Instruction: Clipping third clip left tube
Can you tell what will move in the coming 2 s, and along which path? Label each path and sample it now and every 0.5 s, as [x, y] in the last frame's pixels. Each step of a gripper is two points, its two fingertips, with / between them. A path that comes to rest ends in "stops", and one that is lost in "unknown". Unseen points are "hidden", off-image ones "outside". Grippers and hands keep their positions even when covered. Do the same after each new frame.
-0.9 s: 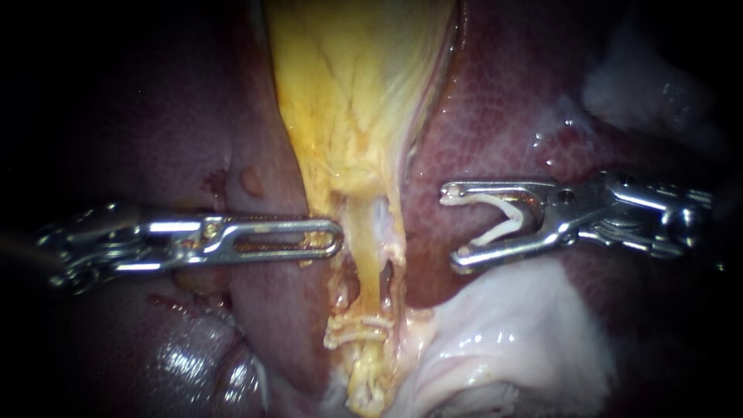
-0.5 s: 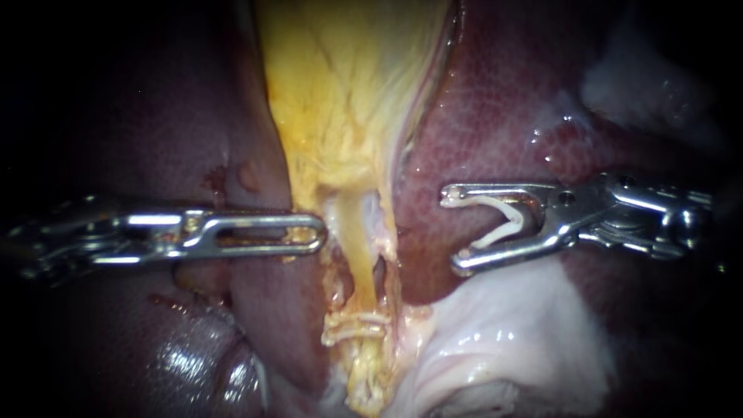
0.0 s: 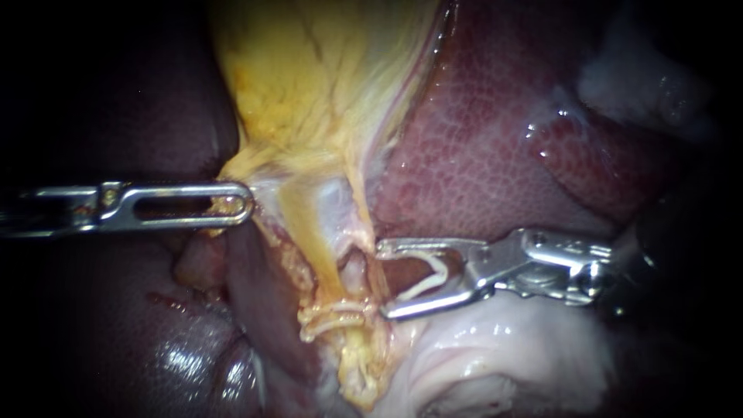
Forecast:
white surgical clip: [419, 275] [371, 291] [347, 299] [328, 301] [319, 296]
right gripper: [377, 247]/[383, 312] [345, 267]/[337, 329] [311, 276]/[312, 335] [286, 284]/[293, 333] [277, 288]/[283, 317]

